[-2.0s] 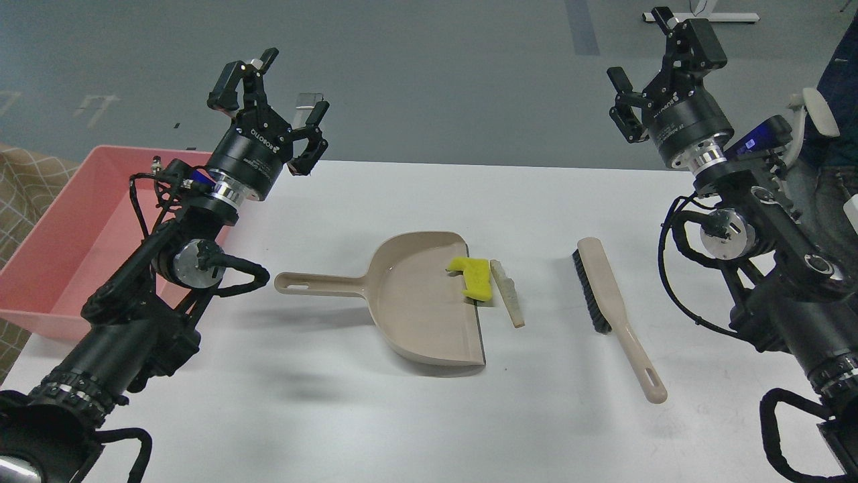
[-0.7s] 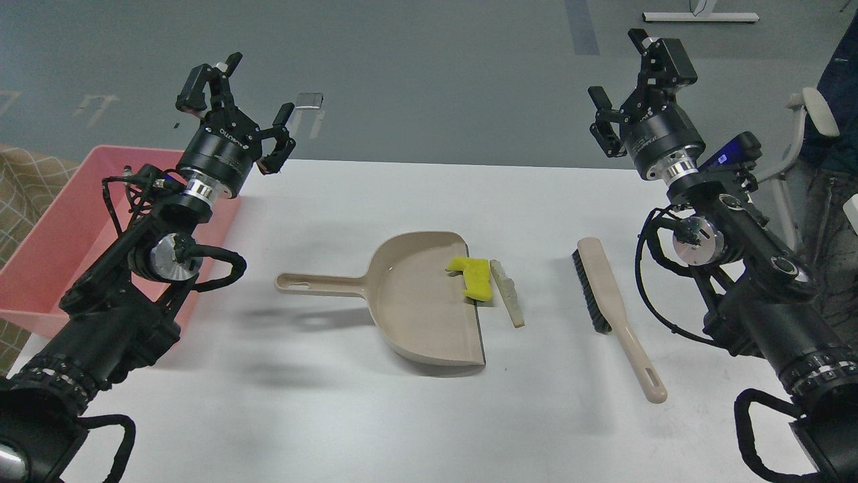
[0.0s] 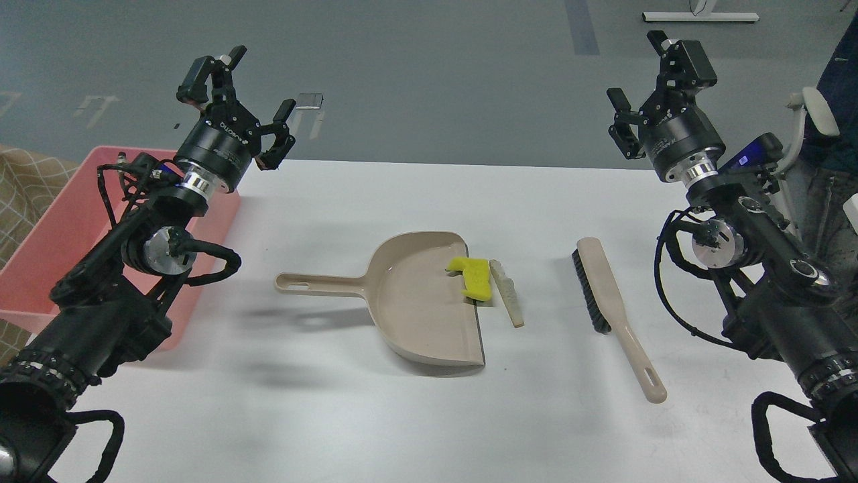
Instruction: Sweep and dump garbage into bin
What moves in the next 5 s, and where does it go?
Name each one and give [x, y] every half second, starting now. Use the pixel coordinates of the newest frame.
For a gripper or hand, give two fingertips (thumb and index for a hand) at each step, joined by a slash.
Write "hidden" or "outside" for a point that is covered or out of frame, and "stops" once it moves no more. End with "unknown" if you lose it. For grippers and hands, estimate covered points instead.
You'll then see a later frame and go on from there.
robot's left gripper: [242, 52]/[288, 100] [245, 42]/[293, 91] [269, 80]/[310, 135] [237, 104]/[280, 161] [233, 162]/[257, 219] [273, 260]/[264, 294] [274, 275]/[263, 308] [286, 267]/[276, 301] [314, 257]/[302, 290] [328, 262]/[317, 286] [320, 272]/[320, 272]
robot's right gripper: [654, 35]/[614, 87] [665, 32]/[625, 85] [674, 34]/[634, 87] [677, 34]/[637, 87] [687, 35]/[647, 87] [696, 41]/[656, 94] stops

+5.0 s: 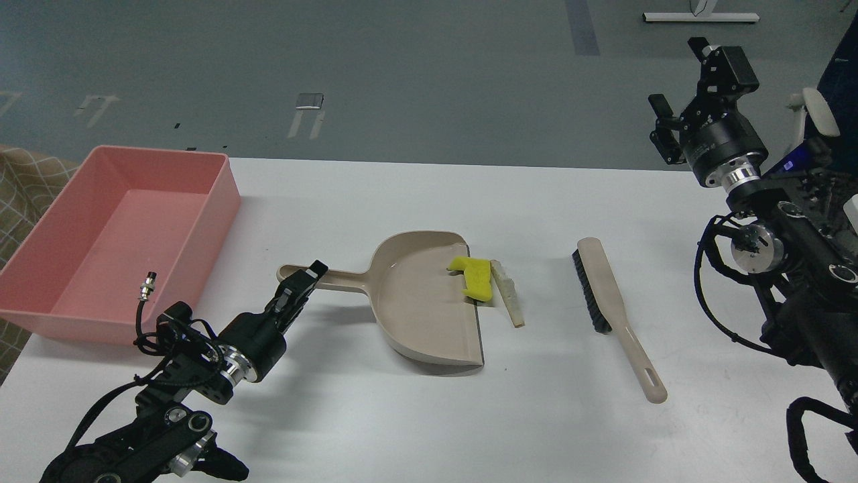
beige dustpan: [409, 294] [413, 291] [414, 289] [414, 290] [414, 290] [414, 290] [414, 290] [414, 290] [414, 290] [413, 283] [412, 271]
beige hand brush: [613, 309] [613, 309] [613, 309] [613, 309] [613, 309] [613, 309] [613, 309] [611, 309] [578, 313] [569, 298] [597, 263]
yellow sponge piece: [475, 276] [477, 276] [479, 276] [479, 276] [479, 276] [479, 276] [479, 276] [479, 276] [479, 276] [463, 279] [436, 282]
triangular bread slice: [508, 293] [508, 293] [508, 293] [508, 293] [508, 293] [508, 293] [508, 293] [508, 293] [508, 293] [494, 286] [470, 276]
robot's right gripper: [694, 40]/[655, 93] [679, 76]/[665, 127] [689, 182]/[712, 214] [677, 293]/[716, 307] [637, 324]/[674, 332] [610, 341]/[641, 345] [611, 351]/[631, 353] [624, 350]/[624, 350] [600, 355]/[600, 355] [531, 365]/[531, 365] [499, 340]/[499, 340]

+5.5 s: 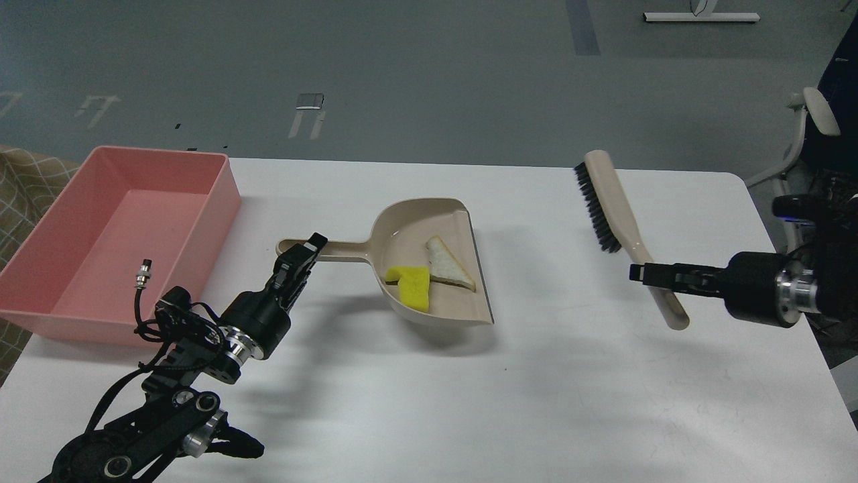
beige dustpan: [410, 260] [375, 171] [308, 95] [226, 61] [161, 72] [138, 95] [95, 116] [39, 117] [22, 134] [27, 134] [37, 86]
beige hand brush: [625, 229] [693, 252] [673, 262] [658, 276] [645, 280] [633, 275] [626, 276] [621, 277] [617, 278] stops
yellow sponge piece: [410, 286] [373, 196] [304, 118] [224, 81] [160, 90] [139, 115] [92, 140] [24, 144] [48, 182] [120, 219] [165, 244]
triangular bread slice: [446, 266] [409, 173] [345, 94] [267, 55] [200, 66] [180, 93] [136, 119] [67, 121] [77, 158] [146, 190] [189, 212]
robot's left gripper: [318, 241]/[318, 241] [280, 172]/[280, 172] [183, 88]/[183, 88] [92, 70]/[92, 70] [34, 93]/[34, 93] [6, 110]/[6, 110] outside outside outside outside outside
robot's right gripper: [640, 275]/[640, 275] [701, 299]/[701, 299] [679, 305]/[679, 305] [658, 321]/[658, 321] [648, 323]/[648, 323] [637, 318]/[637, 318] [632, 319]/[632, 319] [628, 320]/[628, 320] [620, 321]/[620, 321] stops

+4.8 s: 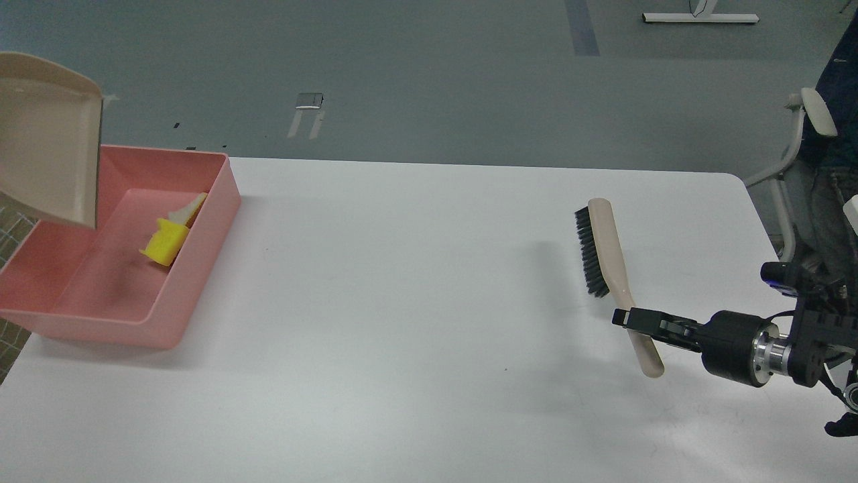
beige dustpan: [30, 134] [114, 65] [237, 31] [347, 86] [385, 185] [387, 239] [395, 258] [401, 275] [400, 282] stops
beige hand brush: [613, 278] [614, 276] [617, 273] [619, 275] [619, 279] [620, 283] [621, 287] [622, 290] [620, 291] [613, 297] [622, 299]
robot's left gripper: outside outside outside [248, 52]/[248, 52] [286, 160]/[286, 160] [310, 216]/[310, 216] [321, 228]/[321, 228] [325, 226]/[312, 245] [324, 235]/[309, 260] [331, 269]/[316, 292] [319, 275]/[307, 297]
robot's right gripper: [618, 320]/[618, 320] [620, 319]/[620, 319] [623, 316]/[623, 316] [622, 316]/[622, 316] [626, 324]/[626, 324] [625, 324]/[625, 324] [630, 333]/[630, 333] [630, 333]/[630, 333] [627, 334]/[627, 334] [618, 338]/[619, 339] [625, 336]/[631, 340]

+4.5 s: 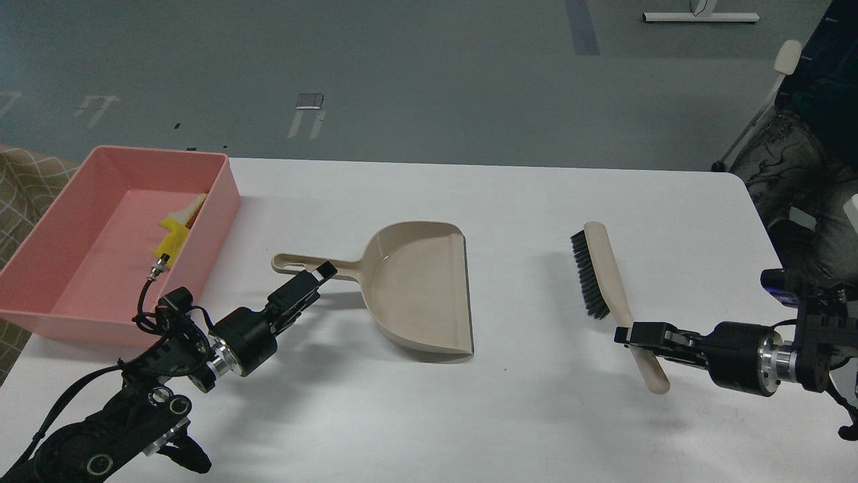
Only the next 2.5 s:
human hand: outside outside [766, 213]/[771, 225] [776, 200]/[786, 211] [779, 193]/[790, 203] [753, 177]/[762, 189]
robot's left gripper: [330, 268]/[316, 292] [318, 274]/[306, 296] [299, 278]/[295, 304] [237, 254]/[247, 288] outside/[102, 40] outside
robot's right gripper: [620, 339]/[620, 339] [625, 335]/[634, 341] [626, 333]/[652, 348] [714, 260]/[749, 281] [842, 15]/[851, 61] outside

